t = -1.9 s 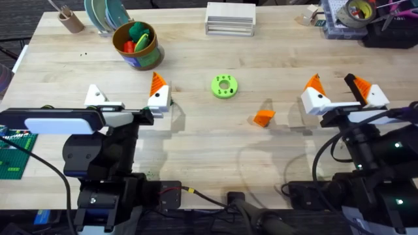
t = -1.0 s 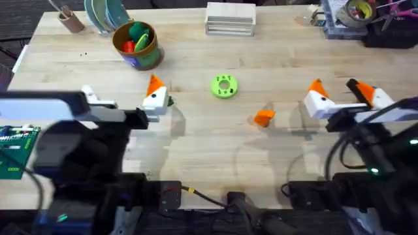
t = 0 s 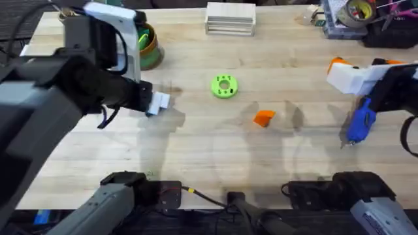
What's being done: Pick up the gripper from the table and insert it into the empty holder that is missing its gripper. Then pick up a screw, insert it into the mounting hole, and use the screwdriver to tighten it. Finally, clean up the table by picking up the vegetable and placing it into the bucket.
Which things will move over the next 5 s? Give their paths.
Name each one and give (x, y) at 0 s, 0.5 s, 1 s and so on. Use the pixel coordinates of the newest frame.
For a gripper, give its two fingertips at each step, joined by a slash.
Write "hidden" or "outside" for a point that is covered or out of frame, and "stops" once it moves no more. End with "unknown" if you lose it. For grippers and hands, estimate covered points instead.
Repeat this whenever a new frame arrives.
left gripper: (128, 70)/(161, 93) (120, 62)/(162, 83) (113, 54)/(163, 74) (103, 43)/(167, 64) (93, 32)/(171, 54) (91, 28)/(176, 51) (101, 35)/(185, 59) (110, 42)/(193, 68) (119, 51)/(198, 76) (128, 61)/(200, 84) (146, 76)/(204, 99)

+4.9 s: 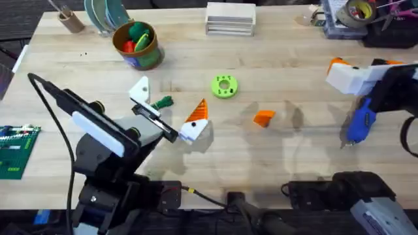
left gripper: (146, 76)/(204, 99) (146, 76)/(204, 99) (146, 76)/(204, 99) (148, 77)/(206, 100) (159, 82)/(213, 112) (171, 87)/(220, 123) (182, 93)/(227, 135) stops
right gripper: (336, 58)/(376, 60) (336, 58)/(376, 60) (336, 58)/(376, 60) (336, 58)/(376, 60) (331, 62)/(369, 63) (326, 66)/(363, 67) (321, 70)/(357, 70) (276, 111)/(305, 97) (258, 128)/(278, 109) (259, 121)/(270, 112) (260, 120)/(269, 112)

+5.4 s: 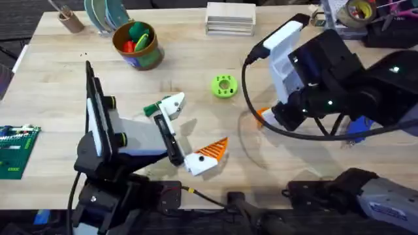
orange gripper finger: (264, 116) (267, 109) (274, 86) (254, 75) (216, 89) (203, 106) (198, 106) (193, 104) (186, 103) (176, 101) (170, 97)
left gripper: (184, 93)/(227, 137) (184, 93)/(227, 137) (184, 93)/(227, 137) (184, 93)/(227, 137) (184, 93)/(227, 137) (184, 93)/(227, 137) (183, 93)/(227, 136) (182, 92)/(226, 135) (180, 91)/(225, 132) (174, 88)/(222, 125) (167, 85)/(217, 117)
right gripper: (261, 119)/(268, 113) (265, 111)/(272, 105) (280, 88)/(285, 83) (265, 77)/(268, 80) (226, 86)/(229, 92) (214, 99)/(217, 106) (209, 98)/(211, 106) (203, 95)/(206, 104) (195, 94)/(198, 103) (184, 89)/(187, 99) (176, 84)/(180, 94)

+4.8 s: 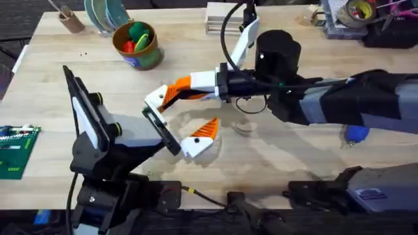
orange gripper finger: (169, 97) (171, 97) (191, 108) stops
left gripper: (166, 85)/(217, 117) (168, 86)/(218, 118) (211, 105)/(229, 143) stops
right gripper: (176, 84)/(180, 94) (177, 84)/(181, 94) (186, 80)/(194, 95) (197, 59)/(208, 72) (210, 74)/(222, 73) (219, 86)/(230, 74) (219, 91)/(230, 77) (219, 95)/(229, 81) (220, 95)/(229, 82) stops

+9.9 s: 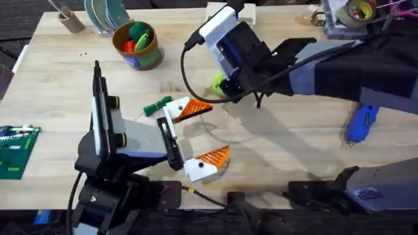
right gripper: (227, 91)/(229, 87) (227, 91)/(229, 87) (227, 91)/(229, 87) (225, 93)/(230, 86) (223, 95)/(230, 85) stops

